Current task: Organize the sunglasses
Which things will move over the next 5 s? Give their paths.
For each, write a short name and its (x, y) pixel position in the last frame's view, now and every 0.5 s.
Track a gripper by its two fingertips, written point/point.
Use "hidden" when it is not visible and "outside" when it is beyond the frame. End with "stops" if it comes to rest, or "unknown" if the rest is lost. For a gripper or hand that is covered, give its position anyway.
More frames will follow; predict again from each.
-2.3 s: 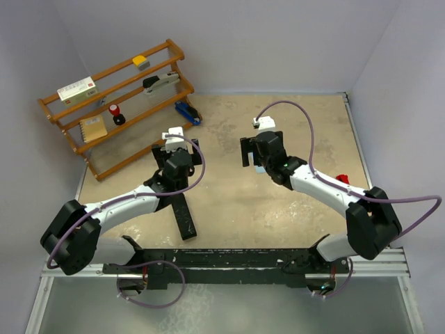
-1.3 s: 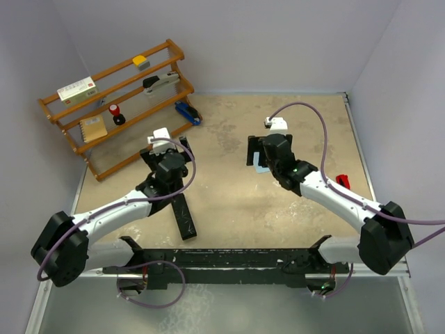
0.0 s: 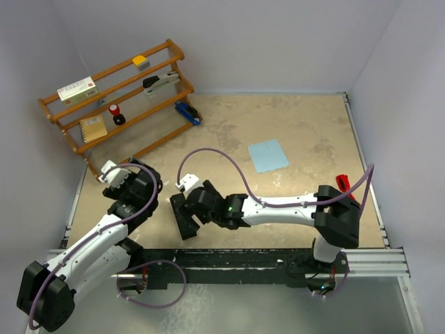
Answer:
black glasses case: (183, 216) (183, 216) (183, 216) (183, 217) (183, 217) (204, 206) (219, 197) (220, 196) (222, 196) stops
robot's left gripper: (120, 183)/(138, 162) (118, 190)/(134, 169) (117, 192)/(133, 170) (117, 192)/(132, 171) (117, 192)/(132, 171) (118, 191)/(133, 170) (123, 193)/(138, 173) stops
robot's right gripper: (191, 217)/(208, 200) (180, 228)/(197, 210) (175, 229)/(193, 212) (178, 231)/(192, 217) (181, 227)/(192, 218) (196, 219)/(207, 211) (220, 204)/(232, 198) (215, 205)/(232, 194) (217, 201)/(230, 191) (222, 202)/(230, 195) (227, 199)/(230, 197)

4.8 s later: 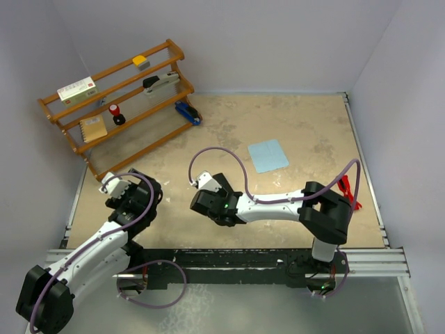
black glasses case: (224, 196) (225, 194) (229, 193) (232, 192) (234, 191) (234, 191) (234, 191) (233, 198) (228, 203) (221, 205) (213, 204)
robot's right gripper: (225, 200)/(229, 197) (228, 197)/(231, 195) (242, 187)/(245, 185) (246, 186)/(250, 184) (247, 180)/(252, 178) (245, 183)/(245, 183) (245, 200)/(245, 200) (239, 212)/(239, 212) (222, 213)/(222, 213) (213, 213)/(213, 213) (203, 210)/(203, 210)

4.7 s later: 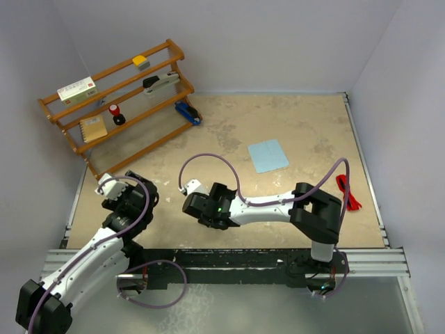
black glasses case: (217, 205) (210, 202) (205, 198) (200, 191) (198, 186) (199, 186) (210, 180) (221, 175) (225, 173) (223, 171) (222, 168)
robot's right gripper: (209, 213)/(209, 213) (200, 204)/(200, 204) (200, 197)/(200, 197) (203, 181)/(203, 181) (208, 172)/(208, 172) (213, 176)/(213, 176) (228, 168)/(228, 168) (241, 164)/(241, 164) (222, 173)/(222, 173) (213, 170)/(213, 170) (208, 164)/(208, 164)

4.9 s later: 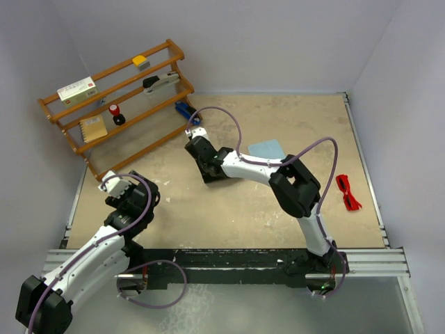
light blue cleaning cloth: (268, 156) (268, 156) (268, 156) (268, 156) (268, 156) (268, 156) (268, 156) (268, 157) (267, 161) (260, 171) (255, 186)
robot's left gripper: (126, 193)/(141, 177) (126, 193)/(141, 177) (126, 194)/(142, 177) (129, 191)/(145, 176) (138, 186)/(154, 173) stops
robot's right gripper: (208, 164)/(208, 164) (211, 163)/(211, 163) (212, 162)/(212, 162) (224, 158)/(232, 156) (248, 160)/(256, 159) (253, 154)/(255, 154) (255, 148)/(255, 148) (259, 148)/(259, 148) (255, 160)/(255, 160) (252, 174)/(252, 174) (246, 191)/(246, 191)

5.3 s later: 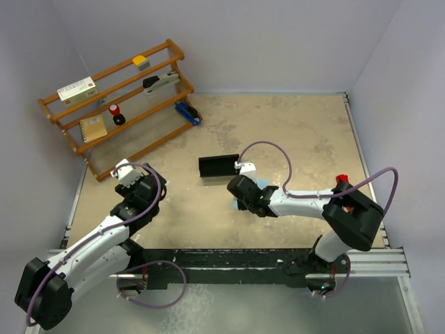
light blue cleaning cloth: (252, 194) (240, 210) (234, 217) (231, 220) stops
robot's left gripper: (137, 185)/(154, 172) (137, 186)/(154, 173) (137, 186)/(154, 173) (137, 184)/(154, 172) (154, 183)/(170, 176) (185, 195)/(200, 193) (200, 198)/(209, 197) (205, 204)/(213, 205) (207, 207)/(215, 208) (211, 207)/(216, 207) (213, 207)/(214, 207)
robot's right gripper: (242, 200)/(242, 200) (229, 216)/(229, 216) (219, 226)/(219, 226) (225, 224)/(229, 222) (243, 208)/(249, 206) (249, 204)/(258, 201) (250, 203)/(258, 199) (247, 201)/(255, 197) stops

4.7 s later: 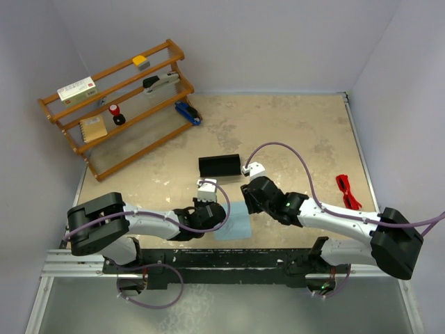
robot's left gripper: (212, 207)/(215, 207) (212, 207)/(213, 207) (210, 205)/(211, 205) (210, 205)/(211, 205) (210, 206)/(211, 206) (210, 206)/(211, 207) (210, 206)/(211, 207) (210, 206)/(211, 207) (207, 201)/(208, 201) stops
robot's right gripper: (246, 201)/(255, 197) (246, 203)/(254, 199) (243, 205)/(251, 201) (238, 203)/(246, 199) (237, 202)/(243, 199) (236, 200)/(240, 198) stops

